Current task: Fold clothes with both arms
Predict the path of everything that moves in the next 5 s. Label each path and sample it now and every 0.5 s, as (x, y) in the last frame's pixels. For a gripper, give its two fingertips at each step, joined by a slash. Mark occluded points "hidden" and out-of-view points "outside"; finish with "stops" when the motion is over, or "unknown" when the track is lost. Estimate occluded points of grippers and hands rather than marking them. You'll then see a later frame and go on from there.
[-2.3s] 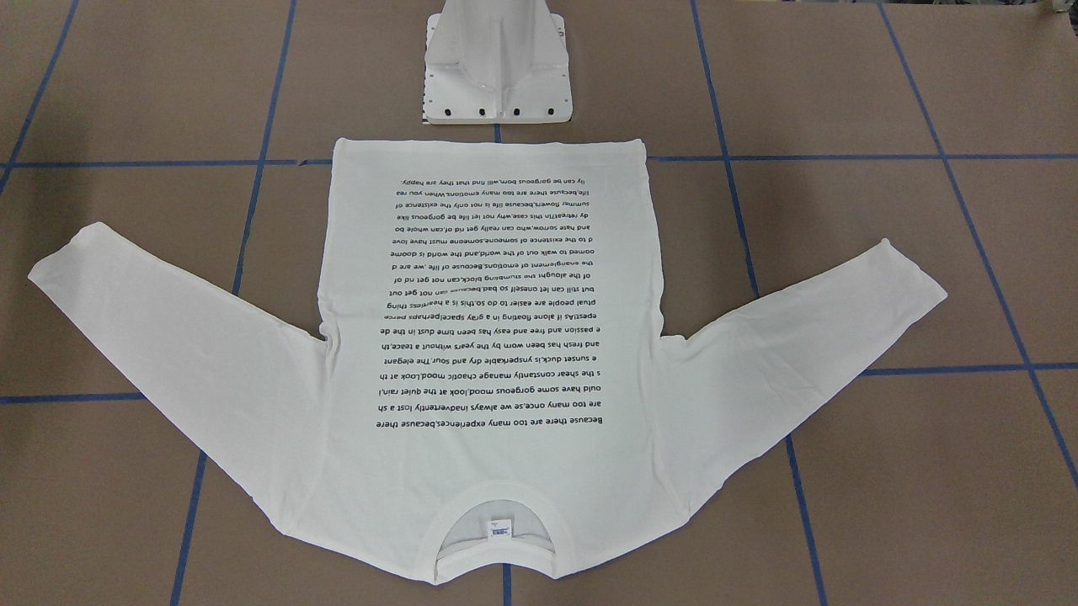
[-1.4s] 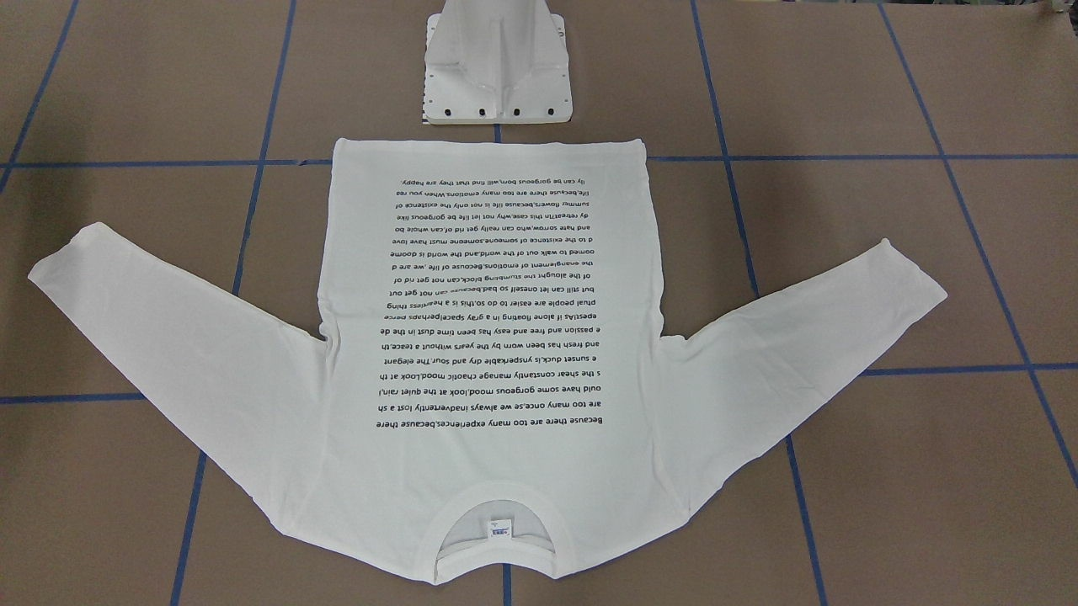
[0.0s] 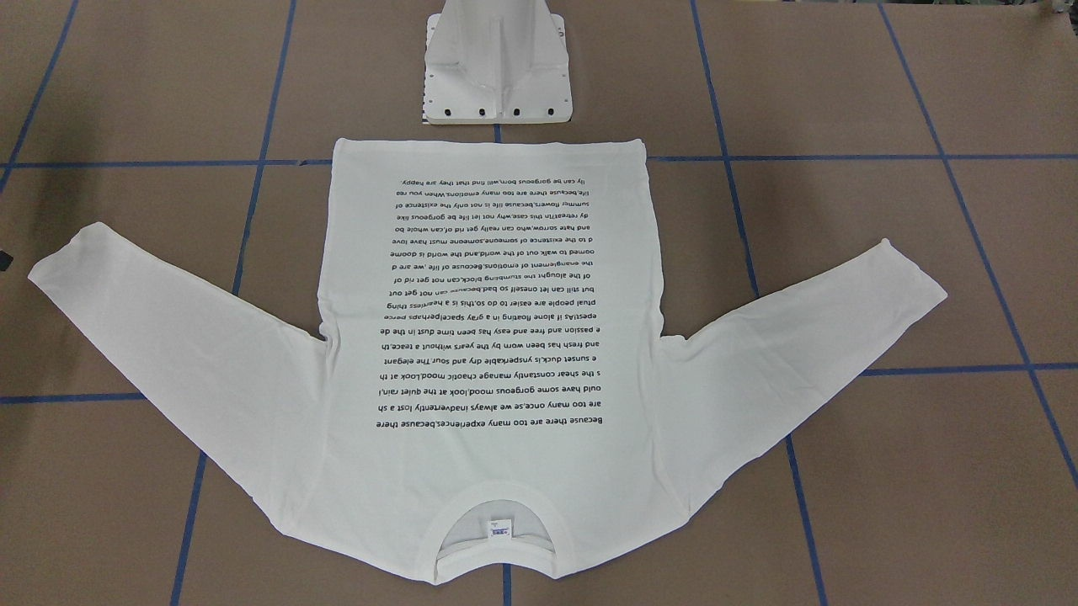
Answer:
white long-sleeved shirt: (492, 360) (492, 360) (492, 360) (492, 360) (492, 360) (492, 360) (492, 360) (501, 362) (515, 364) (524, 364) (529, 364)
robot's right gripper: (5, 264)/outside (38, 273)/outside (56, 275)/(17, 260) (53, 277)/(20, 263) (50, 278)/(23, 266) (44, 274)/(44, 274) (53, 261)/(53, 261) (133, 300)/(133, 299) (300, 366)/(299, 366) (526, 384)/(525, 384) (613, 368)/(612, 368)

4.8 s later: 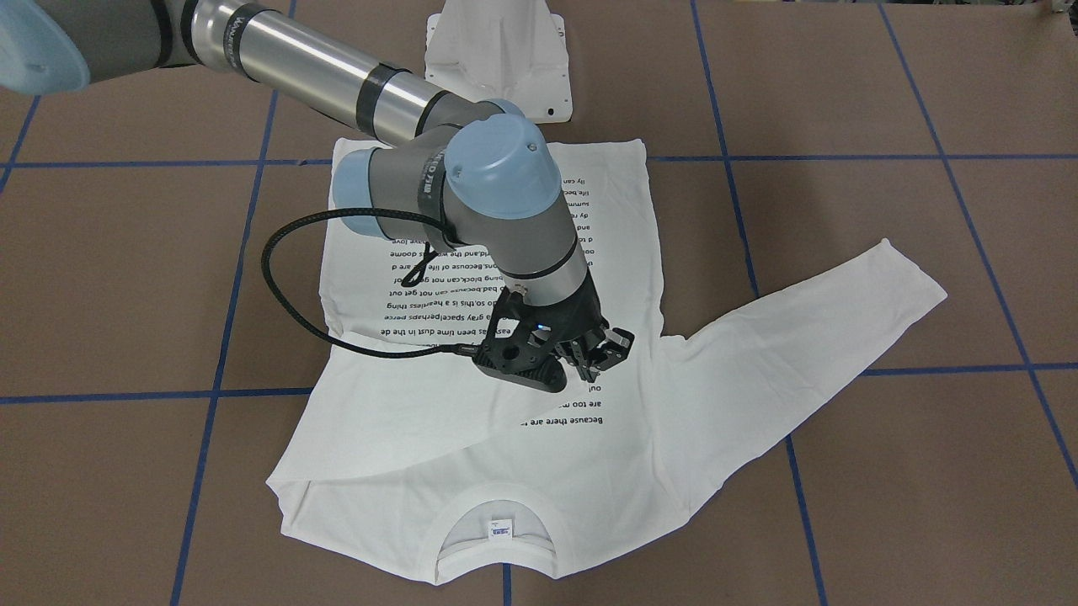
robot's left gripper: outside outside outside outside outside/(1076, 234) (1060, 271)/(1004, 259) (993, 276)/(947, 271) (973, 281)/(929, 276) (954, 289)/(913, 283) (944, 294)/(909, 289) (923, 292)/(914, 291)
robot's right gripper: (588, 377)/(587, 376) (635, 360)/(634, 360) (655, 353)/(654, 353) (671, 354)/(665, 354) (712, 348)/(662, 341) (609, 374)/(546, 358) (352, 410)/(295, 392) (247, 407)/(190, 393) (239, 402)/(183, 389) stops

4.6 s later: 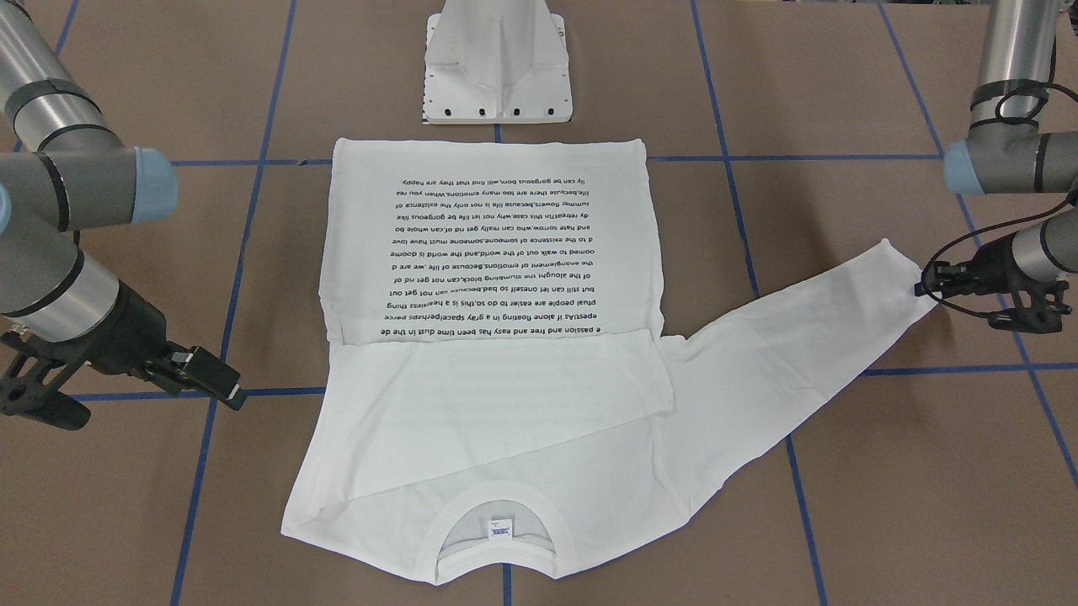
white long-sleeved shirt: (532, 364) (532, 364) (529, 364) (518, 364) (504, 362) (491, 361) stops
robot's left gripper: (943, 294)/(910, 290) (915, 290)/(913, 289) (889, 283)/(888, 283) (761, 292)/(760, 292) (549, 276)/(548, 276) (372, 261)/(370, 261) (335, 271)/(333, 271) (351, 285)/(319, 282) (414, 281)/(358, 281) (527, 257)/(474, 251) (584, 231)/(531, 222)
robot's right gripper: (240, 402)/(184, 389) (239, 402)/(183, 389) (229, 404)/(173, 390) (136, 405)/(77, 395) (26, 388)/outside (12, 381)/outside (10, 382)/outside (24, 383)/outside (147, 349)/(99, 336) (257, 244)/(219, 229) (325, 166)/(293, 147)

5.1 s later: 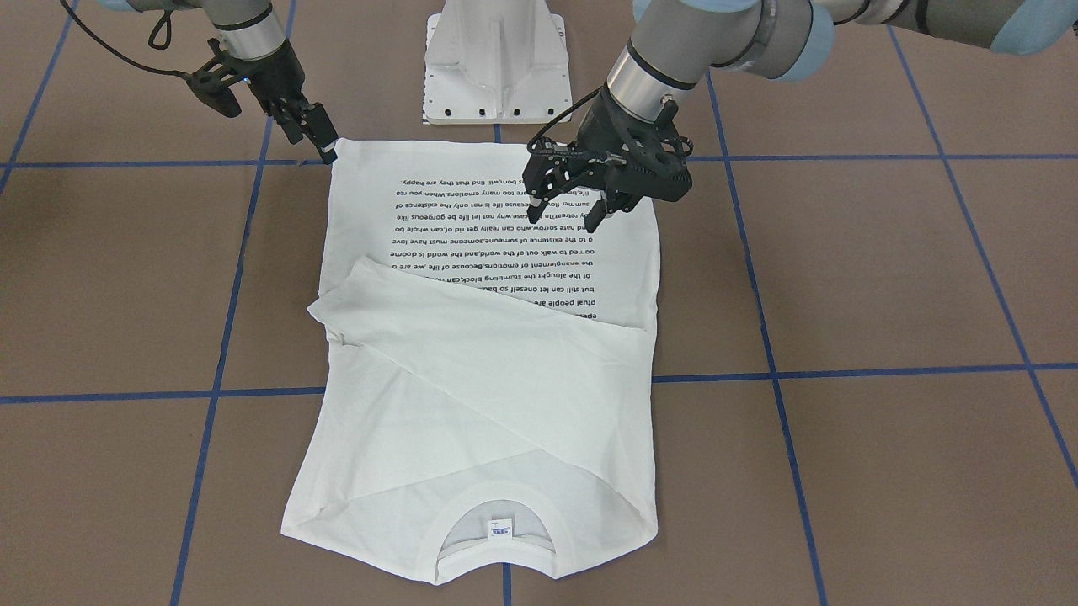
robot's left gripper: (585, 230)/(533, 221) (589, 227)/(537, 218) (593, 228)/(540, 219) (593, 228)/(541, 219) (626, 197)/(576, 193) (647, 161)/(606, 165) (648, 150)/(614, 156) (651, 147)/(619, 154) (642, 147)/(625, 151) (625, 126)/(624, 127) (610, 105)/(610, 105)
robot's right gripper: (329, 163)/(297, 143) (361, 151)/(330, 133) (366, 156)/(338, 139) (349, 149)/(344, 145) (346, 133)/(345, 132) (350, 124)/(348, 123) (348, 124)/(347, 123) (348, 124)/(347, 123) (349, 123)/(348, 123) (350, 121)/(349, 120) (350, 108)/(349, 107)

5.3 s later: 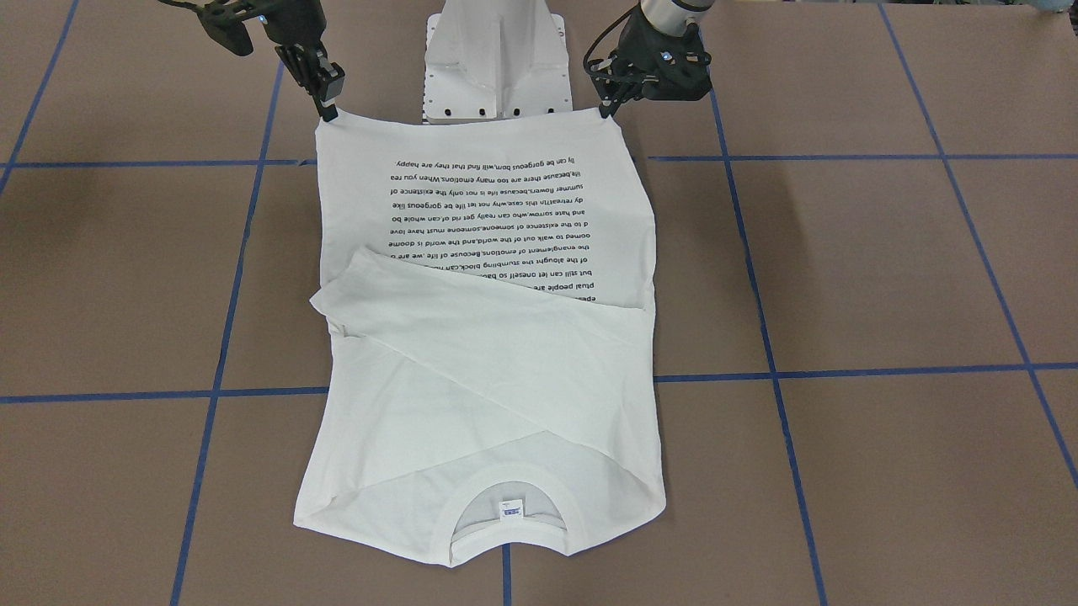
white long-sleeved shirt: (485, 335) (486, 375) (487, 411) (486, 417) (485, 424) (485, 426) (485, 426) (485, 426) (482, 422) (474, 412) (465, 402)
robot's left gripper: (605, 115)/(604, 115) (635, 234)/(634, 234) (674, 353)/(673, 353) (677, 424)/(676, 424) (680, 450)/(679, 450) (690, 449)/(680, 450) (715, 451)/(686, 454) (722, 453)/(692, 457) (744, 461)/(713, 466) (750, 463)/(720, 468) (754, 464)/(723, 469)
robot's right gripper: (331, 119)/(330, 119) (311, 201)/(309, 201) (281, 347)/(280, 346) (294, 457)/(292, 455) (291, 486)/(290, 484) (290, 494)/(281, 486) (292, 455)/(266, 431) (323, 350)/(299, 323) (335, 322)/(311, 293) (336, 321)/(316, 297) (328, 307)/(326, 305)

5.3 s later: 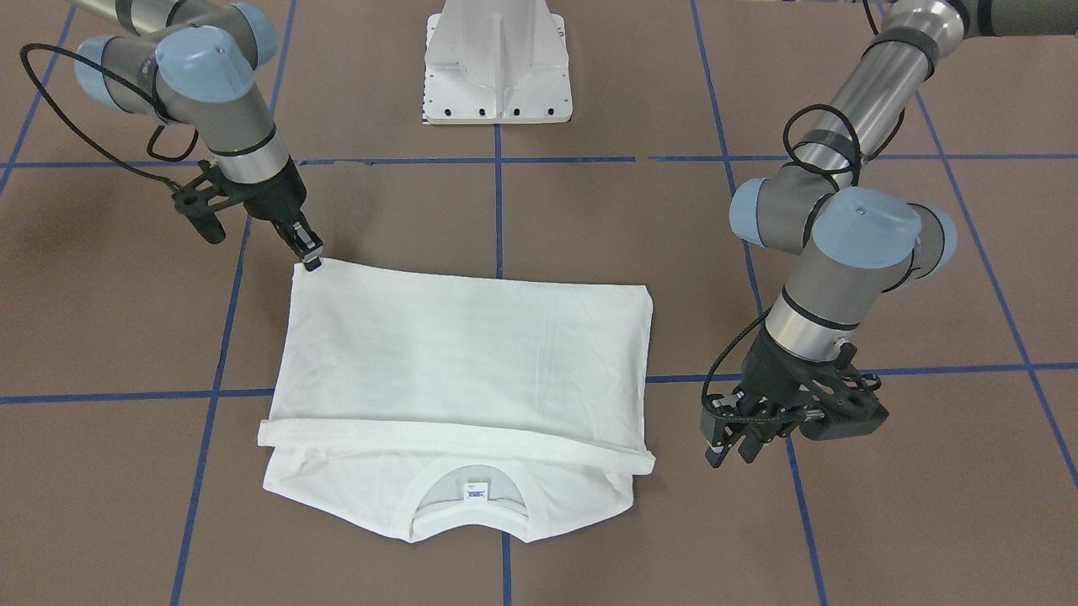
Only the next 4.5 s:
white long-sleeved shirt: (460, 396) (424, 314) (389, 232) (382, 217) (382, 217) (382, 217) (382, 217) (406, 249) (439, 293) (471, 336)
robot's left gripper: (743, 458)/(712, 462) (687, 379)/(658, 379) (609, 280)/(580, 281) (599, 225)/(566, 231) (577, 206)/(545, 212) (568, 214)/(540, 219) (566, 223)/(543, 227) (565, 241)/(563, 242) (596, 303)/(595, 303) (610, 447)/(609, 447)
robot's right gripper: (315, 268)/(314, 267) (324, 136)/(323, 135) (342, 57)/(332, 48) (326, 161)/(293, 128) (250, 264)/(207, 233) (231, 284)/(186, 253) stops

